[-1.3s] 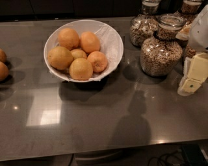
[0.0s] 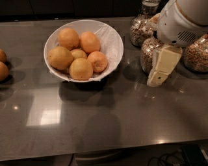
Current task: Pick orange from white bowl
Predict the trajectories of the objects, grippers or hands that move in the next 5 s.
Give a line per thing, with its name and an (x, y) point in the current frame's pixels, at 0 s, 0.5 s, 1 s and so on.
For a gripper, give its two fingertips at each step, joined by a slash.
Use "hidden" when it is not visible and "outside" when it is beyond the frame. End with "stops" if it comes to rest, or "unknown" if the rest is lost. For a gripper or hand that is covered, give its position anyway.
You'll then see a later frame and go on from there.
robot gripper: (152, 85)/(148, 24) (142, 82)/(137, 22) (127, 78)/(120, 20) (109, 73)/(100, 16) (99, 69)/(87, 11) (97, 70)/(85, 12) (96, 70)/(84, 12) (88, 70)/(75, 14) (78, 66)/(65, 22) (72, 61)/(63, 29) (68, 60)/(59, 30)

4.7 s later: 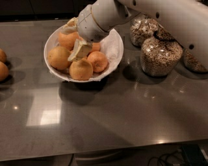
large yellowish orange: (60, 58) (60, 58) (60, 58) (60, 58) (60, 58) (60, 58) (60, 58) (60, 58) (59, 57) (60, 56) (62, 53)
robot gripper: (71, 60)/(62, 31) (67, 61)/(58, 30) (63, 61)/(54, 29) (63, 66)/(56, 34) (63, 69)/(58, 40) (60, 70)/(55, 43) (59, 71)/(54, 46) (60, 71)/(55, 47) (59, 71)/(55, 48) (60, 70)/(56, 47) (62, 66)/(58, 42)

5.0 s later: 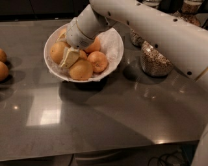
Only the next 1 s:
large yellowish orange: (62, 53) (70, 45) (84, 32)
robot gripper: (62, 66)/(58, 42) (70, 59)/(65, 33) (83, 47)/(79, 21)

